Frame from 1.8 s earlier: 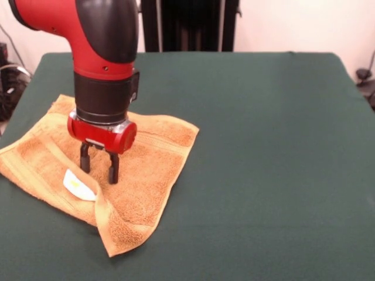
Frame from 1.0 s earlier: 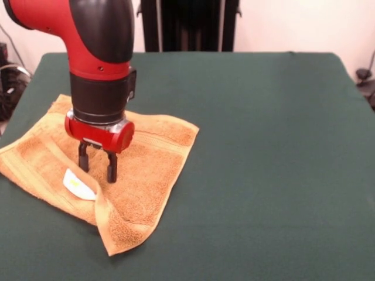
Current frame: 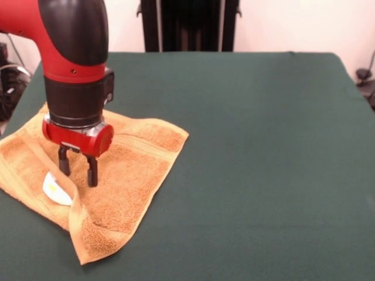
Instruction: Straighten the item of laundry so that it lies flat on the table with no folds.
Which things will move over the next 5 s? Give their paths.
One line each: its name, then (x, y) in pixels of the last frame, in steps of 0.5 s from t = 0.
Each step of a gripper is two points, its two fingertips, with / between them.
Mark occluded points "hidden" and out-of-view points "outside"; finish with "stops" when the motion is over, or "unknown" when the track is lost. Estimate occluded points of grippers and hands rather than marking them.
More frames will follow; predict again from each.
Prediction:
gripper: (94, 185)/(74, 178) (92, 185)/(72, 178) (91, 183)/(70, 177) (90, 183)/(67, 179) (89, 184)/(65, 180) (72, 178)/(45, 176) (45, 162)/(15, 161) (53, 167)/(22, 167) (58, 167)/(27, 167) (63, 160)/(32, 158) (66, 162)/(36, 159)

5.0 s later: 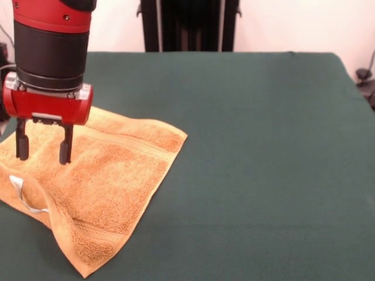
orange towel: (80, 176) (80, 176) (80, 176) (79, 177) (70, 186) stops
gripper: (66, 163)/(36, 160) (75, 177)/(46, 175) (96, 189)/(71, 188) (97, 191)/(72, 189) (78, 187)/(53, 184) (56, 176)/(30, 174) (55, 176)/(28, 174) (76, 169)/(46, 167) (108, 162)/(78, 159) (113, 155)/(85, 152) (107, 148)/(80, 143)

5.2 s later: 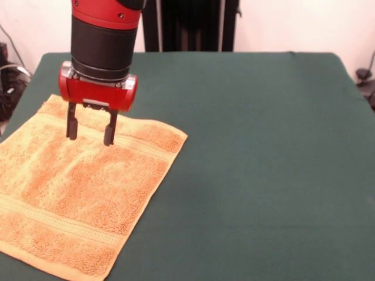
orange towel: (70, 186) (70, 186) (70, 186) (70, 186) (70, 187) (70, 187) (70, 187) (71, 188) (88, 193) (98, 196) (100, 196)
gripper: (109, 144)/(83, 140) (134, 140)/(109, 135) (155, 154)/(130, 149) (130, 168)/(107, 163) (120, 171)/(98, 166) (120, 172)/(98, 166) (122, 171)/(100, 166) (125, 171)/(104, 165) (145, 177)/(124, 170) (158, 183)/(137, 175) (158, 183)/(138, 174)

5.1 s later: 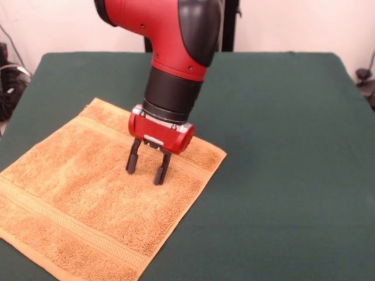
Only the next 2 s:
orange towel: (100, 196) (108, 198) (124, 198) (142, 196) (151, 195)
gripper: (158, 183)/(138, 174) (170, 186)/(150, 176) (190, 187)/(171, 176) (205, 183)/(185, 173) (216, 178)/(196, 168)

